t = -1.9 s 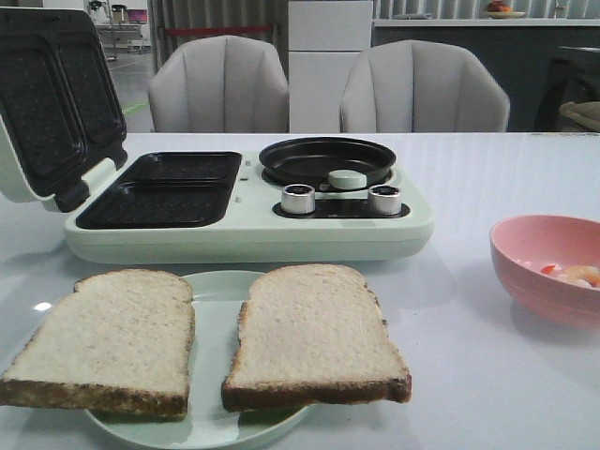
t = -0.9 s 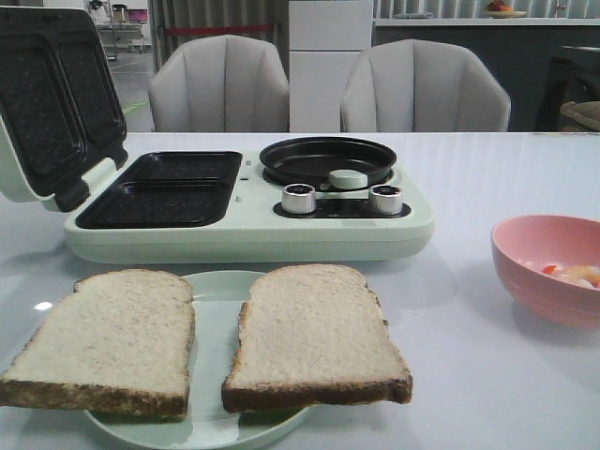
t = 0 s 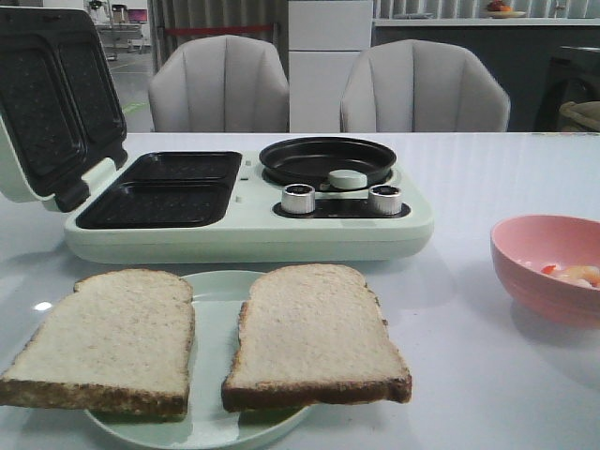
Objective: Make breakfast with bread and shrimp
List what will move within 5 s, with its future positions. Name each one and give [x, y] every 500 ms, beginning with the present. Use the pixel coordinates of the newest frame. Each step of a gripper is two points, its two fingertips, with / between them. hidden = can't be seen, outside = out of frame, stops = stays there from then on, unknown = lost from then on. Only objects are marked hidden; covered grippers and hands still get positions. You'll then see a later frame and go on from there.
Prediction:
bread slice: [108, 343] [108, 343] [108, 343] [108, 343] [108, 343] [111, 338] [107, 289] [108, 167] [143, 47] [171, 86] [199, 126]
left gripper: outside outside outside outside [52, 314]/[43, 437] [54, 342]/[49, 406] [42, 277]/[41, 322] [24, 128]/[27, 161] [64, 26]/[67, 46] [117, 65]/[119, 86] [169, 105]/[170, 127]

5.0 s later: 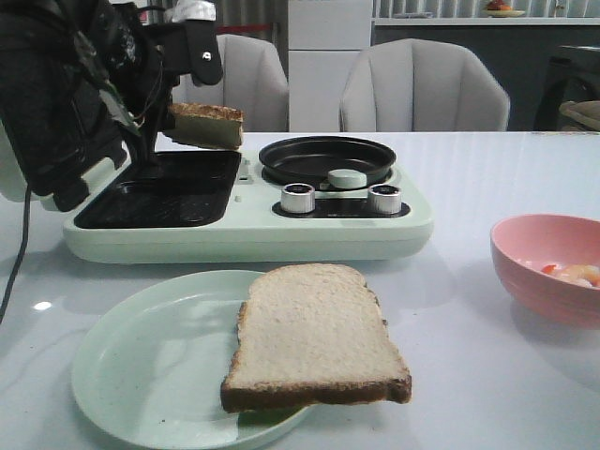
bread slice: [199, 126] [187, 144] [181, 153] [178, 157] stops
left gripper: [169, 105]/[171, 126] [163, 124]/[146, 186] [152, 140]/[132, 183] [146, 94]/[129, 110] [148, 15]/[133, 22] outside outside outside outside outside outside
right gripper: outside outside outside outside outside outside outside [496, 191]/[557, 256] [376, 285]/[445, 327] [329, 315]/[385, 345] [338, 306]/[374, 322]

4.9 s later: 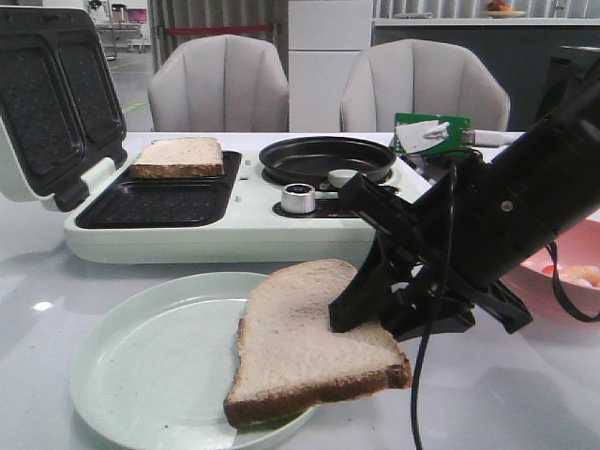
bread slice: [313, 342] [288, 265] [180, 102] [135, 140] [135, 198] stops
pale green plate: [205, 363] [217, 360] stops
right gripper: [336, 320]/[371, 336] [305, 226]/[339, 244] [205, 66]/[236, 86] [162, 97]/[199, 118] [172, 129]/[218, 153] outside outside outside outside outside outside

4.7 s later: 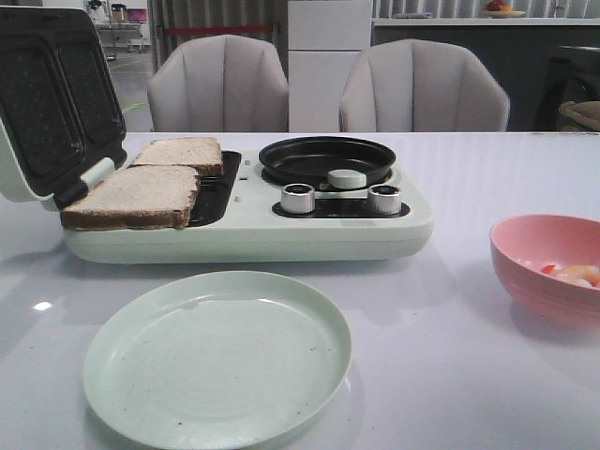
sandwich maker lid: [49, 105] [49, 105] [97, 113] [139, 137] [155, 155] stops
pink bowl: [568, 270] [568, 270] [568, 270] [568, 270] [568, 270] [568, 270] [568, 270] [568, 270] [568, 270] [571, 251] [533, 113]
shrimp: [579, 275] [579, 275] [579, 275] [579, 275] [579, 275] [579, 275] [579, 275] [579, 275] [579, 275] [583, 254] [535, 115]
shrimp: [564, 278] [564, 278] [564, 278] [564, 278] [564, 278] [564, 278] [564, 278] [564, 278] [564, 278] [570, 263] [525, 128]
left gripper: outside outside [58, 23]/[41, 45] outside [184, 19]/[155, 62] [161, 21]/[133, 68] [121, 25]/[94, 79] [103, 28]/[77, 86] stops
right gripper: outside outside outside outside outside outside outside outside [587, 192]/[598, 234] [590, 172]/[598, 208] outside

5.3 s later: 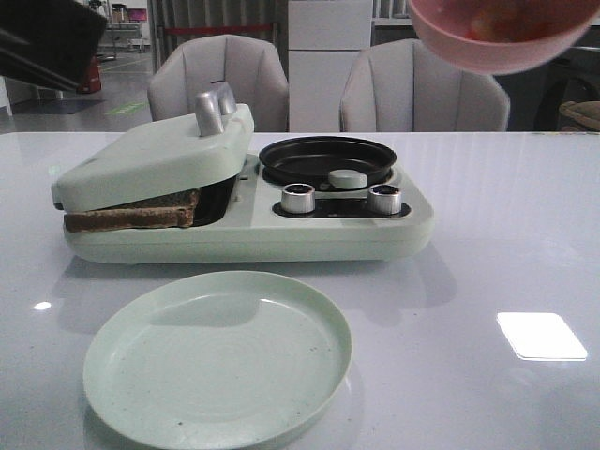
pink bowl: [504, 15] [404, 11] [340, 47] [352, 38] [348, 3] [343, 0] [391, 0] [476, 37] [545, 174] [596, 273] [598, 277]
shrimp: [499, 17] hidden [339, 97] [350, 79] [347, 10] [338, 150] [344, 171] stops
shrimp: [491, 32] hidden [323, 97] [340, 81] [338, 12] [296, 157] [292, 168] stops
right gripper: outside outside [308, 67]/[302, 49] [325, 50]/[318, 30] outside outside outside outside outside outside [574, 120]/[592, 129]

